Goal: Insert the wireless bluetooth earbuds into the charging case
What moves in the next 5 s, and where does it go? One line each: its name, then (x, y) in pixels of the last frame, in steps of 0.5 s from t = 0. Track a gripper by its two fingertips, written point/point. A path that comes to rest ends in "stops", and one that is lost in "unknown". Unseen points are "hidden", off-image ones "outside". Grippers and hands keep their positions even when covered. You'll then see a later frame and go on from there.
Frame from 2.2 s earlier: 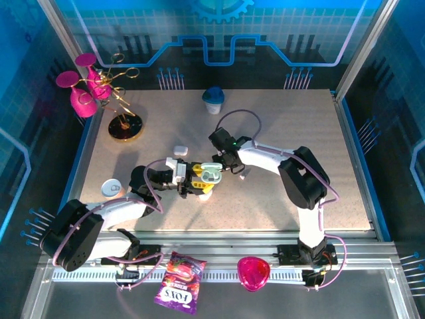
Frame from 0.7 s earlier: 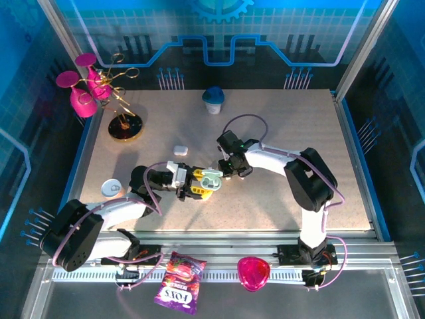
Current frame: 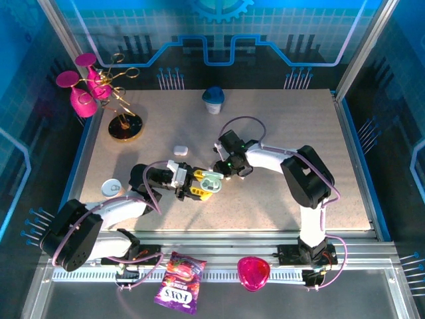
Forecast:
mint green charging case: (211, 182) (212, 182) (214, 182) (214, 181) (214, 177) (216, 169) (218, 160) (220, 155) (222, 153) stops
robot's left gripper: (215, 180)/(212, 191) (216, 181)/(213, 191) (216, 181)/(214, 191) (217, 181)/(214, 191) (217, 180)/(214, 190) (217, 179)/(215, 189) (218, 162)/(219, 171) (221, 154)/(225, 162) (222, 152)/(226, 161) stops
robot's right gripper: (218, 175)/(225, 172) (223, 183)/(230, 181) (220, 177)/(228, 173) (224, 179)/(229, 176) (226, 182)/(230, 179) (227, 181)/(230, 179) (241, 162)/(244, 162) (226, 156)/(228, 154) (215, 155)/(217, 154) stops

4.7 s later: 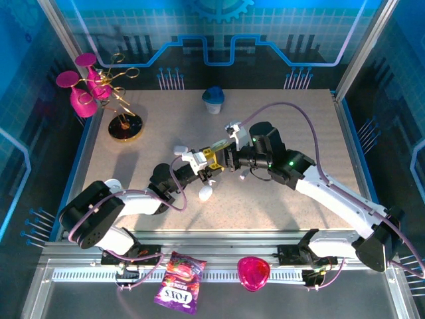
mint green charging case: (220, 151) (220, 150) (223, 154) (224, 158) (224, 158) (224, 156) (223, 155) (230, 144) (236, 136) hidden hidden
robot's left gripper: (221, 151)/(226, 159) (221, 150)/(226, 157) (223, 151)/(227, 159) (226, 157)/(229, 165) (225, 155)/(229, 163) (224, 154)/(228, 162) (222, 150)/(228, 162) (209, 157)/(221, 176) (201, 165)/(216, 183) (194, 171)/(211, 185) (188, 178)/(206, 187)
robot's right gripper: (214, 154)/(217, 153) (215, 152)/(221, 149) (219, 151)/(236, 141) (225, 145)/(244, 141) (227, 154)/(241, 153) (224, 157)/(227, 161) (224, 156)/(225, 158) (236, 147)/(238, 149) (236, 135)/(240, 137) (236, 137)/(240, 138) (243, 135)/(254, 140)

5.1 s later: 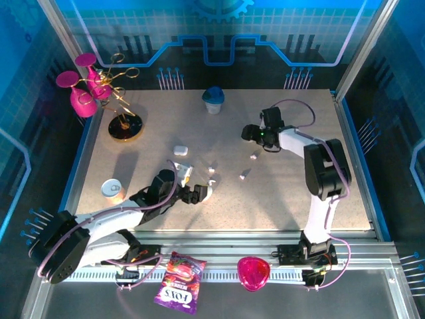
white charging case: (206, 193) hidden hidden (216, 193) (216, 193) (215, 192) (215, 191) (228, 177) (236, 174) (232, 178) (229, 181)
robot's left gripper: (189, 179)/(206, 187) (198, 189)/(212, 190) (204, 198)/(218, 198) (207, 191)/(222, 191) (189, 178)/(204, 175) (187, 182)/(203, 179) (187, 182)/(204, 178) (190, 167)/(207, 171) (221, 172)/(225, 194) (231, 179)/(228, 200) (232, 179)/(230, 194)
robot's right gripper: (245, 135)/(259, 140) (255, 148)/(276, 152) (266, 154)/(286, 157) (245, 175)/(265, 169) (220, 203)/(233, 189) (213, 198)/(222, 188) (215, 196)/(220, 190) (229, 183)/(233, 177) (237, 181)/(241, 173) (234, 187)/(236, 179) (232, 189)/(233, 181)

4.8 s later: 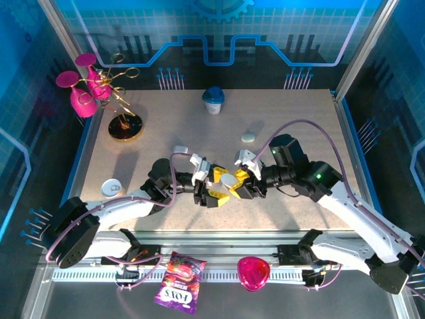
white charging case: (229, 181) (229, 181) (230, 182) (231, 183) (232, 184) (232, 185) (232, 185) (225, 177) (223, 175) stops
robot's left gripper: (232, 179)/(229, 196) (232, 180)/(230, 193) (233, 180)/(230, 193) (234, 183)/(231, 192) (233, 183)/(231, 191) (233, 184)/(231, 192) (232, 185)/(230, 194) (224, 176)/(224, 185) (223, 175)/(223, 183) (224, 174)/(224, 182) (224, 172)/(224, 184)
robot's right gripper: (232, 189)/(233, 181) (232, 189)/(233, 181) (233, 190)/(235, 182) (235, 191)/(236, 183) (235, 193)/(237, 179) (237, 191)/(240, 175) (239, 181)/(245, 164) (240, 174)/(248, 156) (232, 173)/(236, 164) (230, 168)/(231, 166) (231, 167)/(231, 166)

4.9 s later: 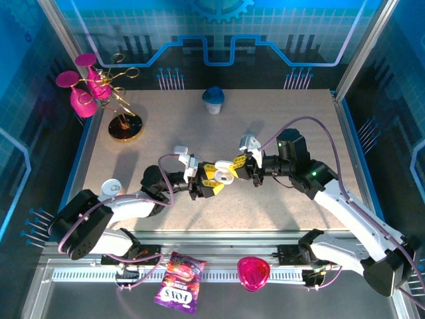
robot's right gripper: (231, 167)/(231, 166) (231, 166)/(231, 165) (230, 166)/(230, 165) (229, 165)/(230, 165) (229, 165)/(229, 165) (229, 166)/(229, 164) (230, 168)/(237, 150) (249, 155)/(261, 145) (253, 159)/(266, 159) (237, 163)/(247, 161) (207, 166)/(215, 163)

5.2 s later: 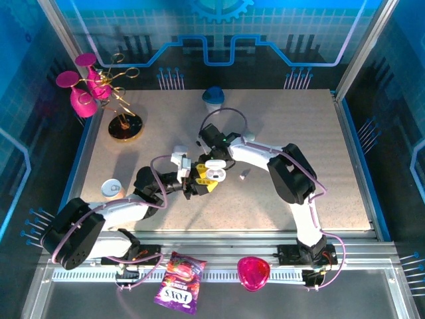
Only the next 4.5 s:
robot's right gripper: (205, 166)/(212, 163) (209, 168)/(212, 166) (212, 171)/(215, 170) (224, 178)/(227, 176) (220, 175)/(225, 173) (215, 180)/(224, 176) (217, 184)/(225, 181) (220, 189)/(228, 185) (221, 186)/(229, 183) (220, 190)/(225, 186)

